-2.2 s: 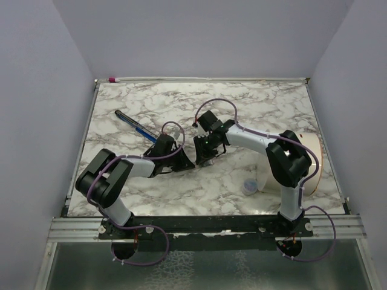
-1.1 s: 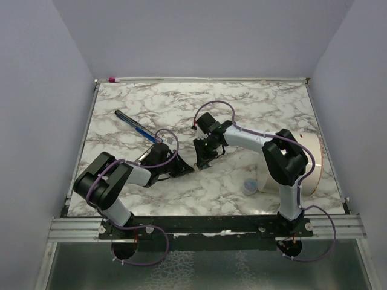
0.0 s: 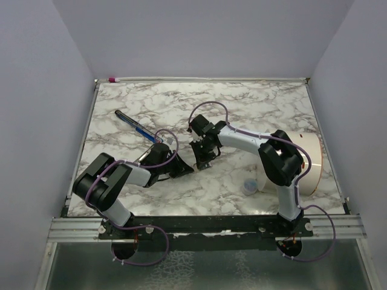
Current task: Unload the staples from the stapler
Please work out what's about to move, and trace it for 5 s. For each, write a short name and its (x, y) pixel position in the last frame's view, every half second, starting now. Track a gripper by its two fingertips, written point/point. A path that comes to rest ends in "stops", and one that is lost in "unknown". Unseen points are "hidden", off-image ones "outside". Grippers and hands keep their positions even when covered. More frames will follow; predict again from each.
robot's right gripper: (198, 167)/(199, 167) (198, 166)/(199, 166) (197, 163)/(198, 163) (197, 165)/(200, 164) (198, 166)/(201, 165) (197, 167)/(199, 166) (197, 167)/(199, 166) (198, 165)/(199, 164) (201, 162)/(202, 161) (200, 162)/(202, 162) (197, 149)/(199, 148)

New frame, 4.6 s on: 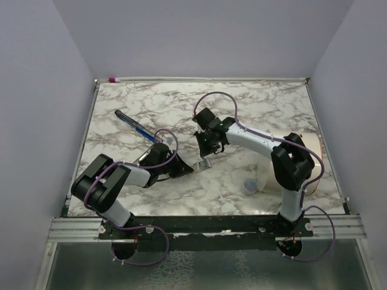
robot's right gripper: (201, 156)/(203, 155) (196, 152)/(197, 152) (195, 155)/(196, 155) (195, 158)/(196, 157) (196, 161)/(197, 161) (196, 161)/(197, 161) (194, 164)/(195, 163) (195, 165)/(196, 165) (195, 164)/(196, 163) (195, 159)/(196, 159) (196, 161)/(198, 160)

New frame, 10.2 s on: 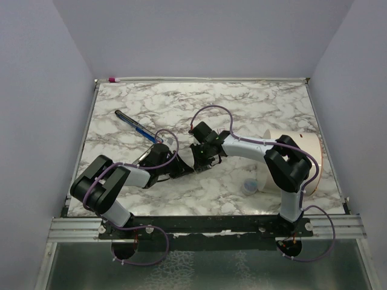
robot's right gripper: (195, 168)/(197, 168) (194, 169)/(198, 167) (195, 166)/(199, 165) (194, 163)/(201, 160) (196, 167)/(205, 161) (196, 167)/(206, 161) (196, 168)/(206, 161) (196, 167)/(205, 161) (197, 166)/(205, 161) (194, 163)/(200, 159) (195, 166)/(198, 165)

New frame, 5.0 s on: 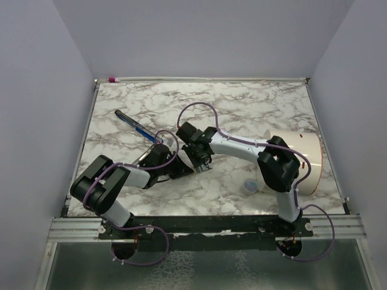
robot's left gripper: (193, 171)/(193, 171) (193, 171)/(193, 171) (193, 171)/(193, 171) (193, 171)/(193, 171) (193, 171)/(193, 170) (189, 166)/(196, 164) (193, 151)/(205, 156) (200, 157)/(210, 165) (197, 159)/(204, 169) (200, 158)/(207, 167) (201, 159)/(208, 169)
robot's right gripper: (195, 167)/(198, 165) (197, 168)/(199, 167) (197, 168)/(198, 168) (196, 169)/(196, 169) (213, 152)/(217, 151) (206, 159)/(212, 156) (220, 143)/(229, 140) (222, 140)/(231, 137) stops

